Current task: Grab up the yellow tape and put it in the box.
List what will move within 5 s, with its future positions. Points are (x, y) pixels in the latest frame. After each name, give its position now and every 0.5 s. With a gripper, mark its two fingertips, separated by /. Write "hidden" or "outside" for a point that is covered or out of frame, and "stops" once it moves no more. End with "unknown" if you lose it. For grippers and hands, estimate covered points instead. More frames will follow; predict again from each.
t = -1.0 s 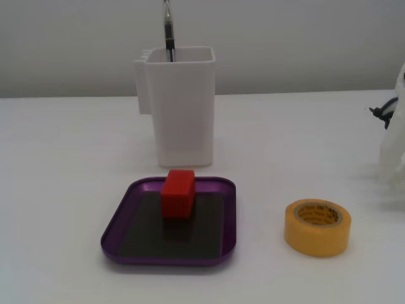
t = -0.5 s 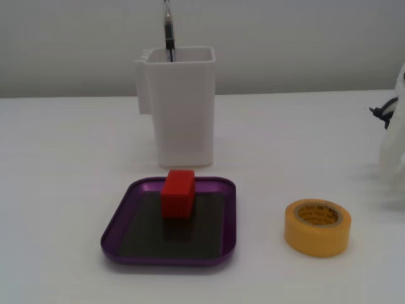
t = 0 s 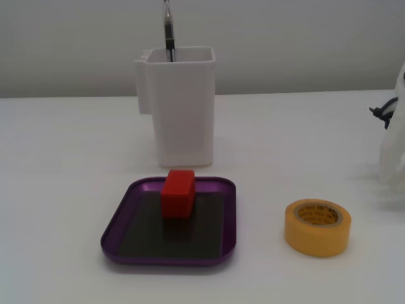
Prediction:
yellow tape roll: (318, 227) (318, 227) (318, 227) (318, 227) (318, 227) (318, 230) (321, 241) (321, 246) (322, 246) (332, 248) (331, 226)
white robot gripper: (383, 181)/(396, 192) (383, 181)/(396, 192) (368, 139)/(378, 151) (356, 82)/(364, 94) (338, 145)/(361, 147) (315, 194)/(368, 180) (316, 199)/(371, 184) (312, 200)/(367, 185) (318, 217)/(371, 201) (343, 247)/(381, 232) (341, 227)/(365, 222)

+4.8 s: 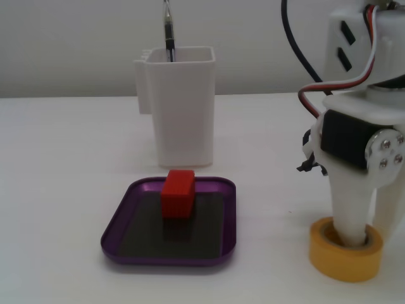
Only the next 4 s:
yellow tape roll: (346, 249) (309, 191) (194, 175) (149, 224) (155, 226) (160, 227) (161, 227) (166, 224) (171, 221)
white robot gripper: (354, 251)/(377, 244) (321, 191)/(347, 189) (208, 177)/(235, 199) (159, 225)/(185, 243) (164, 228)/(191, 243) (169, 230)/(195, 243) (169, 212)/(200, 225) (173, 122)/(227, 135) (177, 32)/(254, 44)

